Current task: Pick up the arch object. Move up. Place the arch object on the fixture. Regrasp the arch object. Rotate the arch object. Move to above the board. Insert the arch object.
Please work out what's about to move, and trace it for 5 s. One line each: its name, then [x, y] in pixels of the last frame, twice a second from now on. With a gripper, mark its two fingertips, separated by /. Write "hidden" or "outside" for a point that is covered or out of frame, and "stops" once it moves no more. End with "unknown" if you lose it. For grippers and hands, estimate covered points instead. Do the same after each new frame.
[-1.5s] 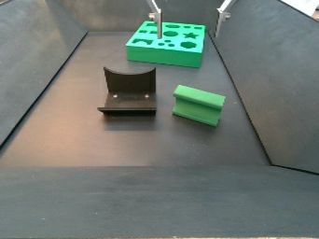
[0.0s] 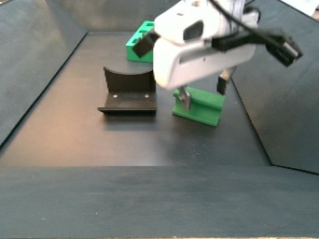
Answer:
green arch block: [198, 105] [201, 106] [203, 106] [203, 106] [202, 103] [205, 90] [209, 69] [213, 48] [213, 25] [198, 7] [175, 0]
gripper: [188, 109]/[217, 95] [189, 123]/[215, 108] [197, 119]/[208, 112] [197, 118]/[209, 112] [194, 118]/[207, 112] [197, 105]/[210, 98] [199, 88]/[213, 82] [203, 67]/[218, 62] [207, 44]/[223, 39] [183, 23]/[204, 23] [160, 11]/[183, 14]

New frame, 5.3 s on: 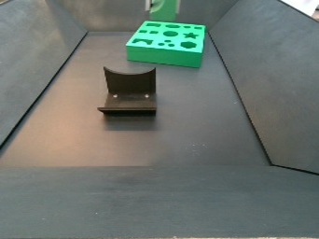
green arch block: [163, 1] [150, 9] [136, 16] [128, 33] [128, 50] hidden hidden hidden [128, 81] stops
gripper: [150, 9]/[173, 12] [138, 30]/[159, 31] [127, 31]/[148, 31] [118, 36]/[138, 36] [122, 66]/[140, 65] [122, 91]/[138, 91] [114, 95]/[143, 95] [106, 78]/[144, 78] [102, 54]/[143, 53] [102, 15]/[144, 13] [104, 8]/[145, 5]

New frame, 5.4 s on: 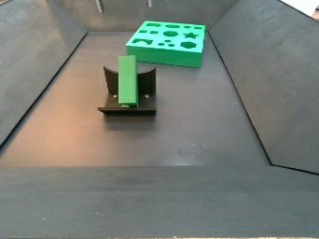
green arch block: [128, 81] [128, 81] [128, 81] [128, 81] [128, 81] [128, 81] [128, 81] [128, 81] [131, 76] [152, 53] [179, 26]
gripper: [104, 10]/[146, 6] [104, 11]/[147, 7] [104, 8]/[148, 6] [104, 6]/[149, 4] [108, 27]/[151, 24] [112, 58]/[151, 55] [113, 79]/[149, 77] [113, 80]/[149, 78] [127, 74]/[144, 73] [148, 51]/[166, 50] [177, 20]/[197, 19]

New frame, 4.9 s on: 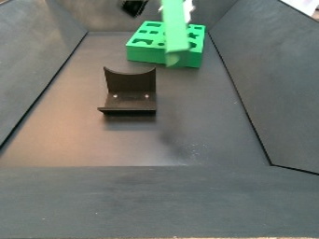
green arch block: [175, 28] [194, 16] [204, 10] [201, 12] [199, 15] [197, 34] [195, 53] [192, 75] [191, 82] stops
gripper: [170, 27]/[189, 27] outside outside [195, 1]/[215, 1] [194, 1]/[215, 1] [193, 19]/[212, 19] [189, 47]/[207, 47] [187, 68]/[203, 68] [185, 76]/[201, 75] [175, 69]/[211, 69] [178, 47]/[217, 48]

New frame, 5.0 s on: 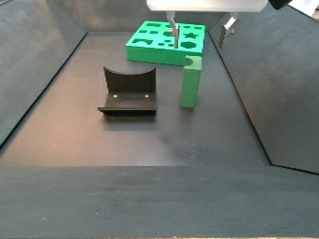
green arch block: [191, 82] [191, 82] [191, 82] [191, 82] [191, 82] [191, 82] [192, 79] [198, 68] [203, 56] [211, 38] [222, 9]
gripper: [178, 47]/[217, 48] [179, 45]/[218, 51] [182, 43]/[216, 54] [186, 41]/[212, 56] [191, 40]/[206, 57] [195, 43]/[203, 60] [193, 64]/[199, 83] [193, 76]/[196, 84] [203, 58]/[207, 66] [213, 34]/[218, 42] [225, 3]/[232, 9]

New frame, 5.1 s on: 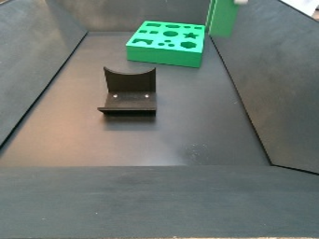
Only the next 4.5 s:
green arch block: [224, 3] hidden hidden hidden hidden hidden hidden [161, 0] [155, 6] [145, 15]
gripper: outside/[235, 1] outside outside outside outside outside outside outside [149, 1]/[162, 1] [139, 16]/[150, 17]

